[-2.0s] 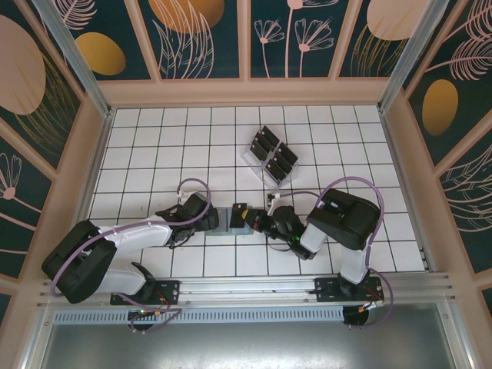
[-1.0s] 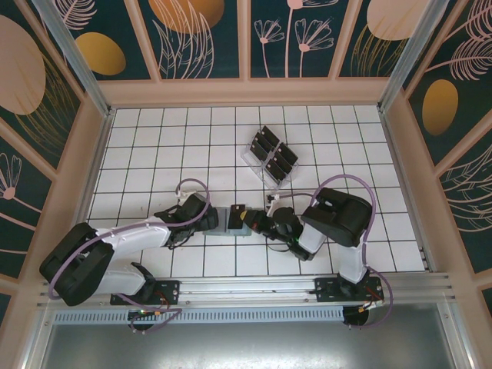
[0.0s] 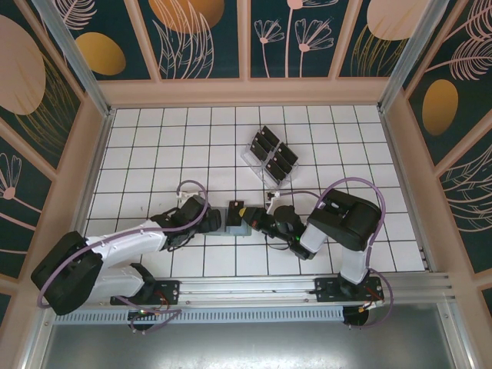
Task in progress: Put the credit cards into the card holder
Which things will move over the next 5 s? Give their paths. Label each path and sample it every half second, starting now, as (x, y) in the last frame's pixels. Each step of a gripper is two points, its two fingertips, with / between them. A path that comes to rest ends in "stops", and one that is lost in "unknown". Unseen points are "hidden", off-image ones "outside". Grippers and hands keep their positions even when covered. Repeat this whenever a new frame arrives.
black credit card: (234, 213) (234, 212) (234, 214) (233, 215) (232, 216) (231, 217) (231, 218) (231, 219) (231, 220) (228, 219) (226, 219)
robot's right gripper: (242, 211)/(242, 211) (241, 209)/(241, 209) (241, 212)/(241, 212) (240, 212)/(240, 212) (238, 214)/(238, 214) (240, 216)/(240, 216) (237, 215)/(237, 215) (237, 216)/(237, 216) (237, 218)/(237, 218) (235, 217)/(235, 217) (229, 214)/(232, 216)

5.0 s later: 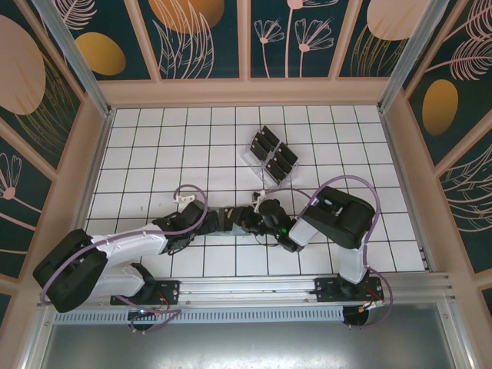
black credit card: (226, 219) (226, 220) (226, 220) (225, 220) (220, 219) (222, 221) (232, 218) (242, 214) stops
pale green card holder with clear sleeves: (228, 221) (228, 221) (228, 221) (228, 221) (224, 220) (224, 221) (234, 218) (243, 214) stops
robot's left gripper: (186, 222)/(211, 217) (185, 214)/(211, 209) (180, 217)/(206, 211) (179, 223)/(204, 218) (178, 223)/(204, 217) (178, 223)/(204, 217) (180, 222)/(205, 217) (191, 216)/(216, 212) (195, 208)/(220, 205) (196, 203)/(222, 203) (196, 209)/(221, 210)
robot's right gripper: (229, 214)/(232, 216) (230, 205)/(236, 208) (231, 208)/(238, 210) (230, 211)/(234, 212) (226, 209)/(227, 209) (222, 213)/(229, 215) (232, 212)/(241, 214) (246, 202)/(255, 204) (249, 195)/(257, 197) (249, 206)/(252, 207) (250, 212)/(254, 213)

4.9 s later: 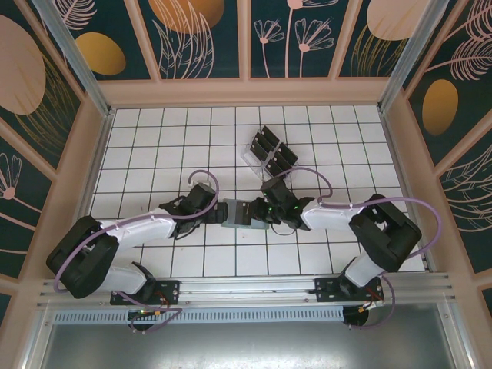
black credit card: (244, 214) (244, 214) (241, 213) (238, 213) (235, 213) stops
robot's right gripper: (250, 211)/(254, 212) (250, 212)/(254, 213) (250, 213)/(254, 214) (249, 213)/(251, 214) (243, 213)/(244, 213) (235, 211)/(241, 213) (245, 210)/(252, 213) (243, 207)/(247, 209) (241, 209)/(245, 211) (240, 209)/(243, 210) (238, 205)/(242, 206)

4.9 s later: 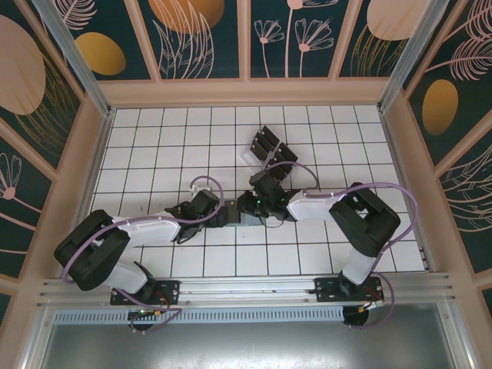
robot's left gripper: (196, 212)/(221, 212) (196, 212)/(221, 212) (196, 212)/(221, 212) (195, 212)/(221, 212) (194, 211)/(220, 211) (195, 198)/(221, 194) (193, 204)/(217, 196) (193, 209)/(217, 201) (193, 209)/(217, 202) (192, 206)/(217, 200) (199, 207)/(224, 204)
robot's right gripper: (239, 206)/(242, 207) (238, 207)/(242, 208) (238, 207)/(241, 208) (236, 207)/(239, 208) (230, 207)/(238, 209) (240, 185)/(249, 187) (245, 194)/(254, 193) (241, 196)/(250, 195) (243, 201)/(251, 199) (243, 205)/(252, 204) (239, 202)/(247, 204)

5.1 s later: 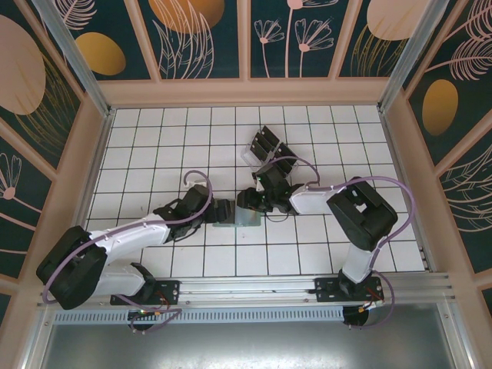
robot's left gripper: (200, 208)/(225, 206) (199, 211)/(224, 208) (198, 209)/(223, 207) (200, 210)/(225, 210) (204, 210)/(229, 211) (209, 213)/(234, 215) stops

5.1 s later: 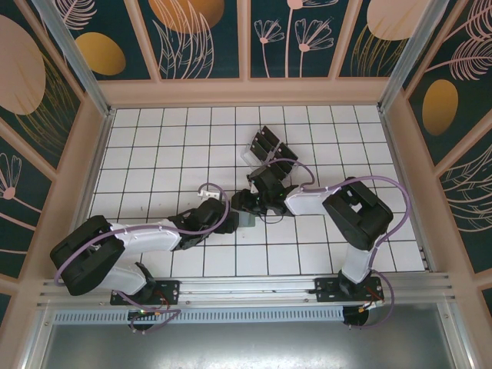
robot's right gripper: (233, 205)/(241, 207) (234, 197)/(244, 198) (234, 205)/(243, 206) (224, 205)/(233, 206) (225, 204)/(233, 205) (230, 191)/(238, 193) (232, 202)/(240, 205) (232, 205)/(240, 207) (228, 203)/(235, 206) (234, 201)/(242, 204) (234, 200)/(241, 202)

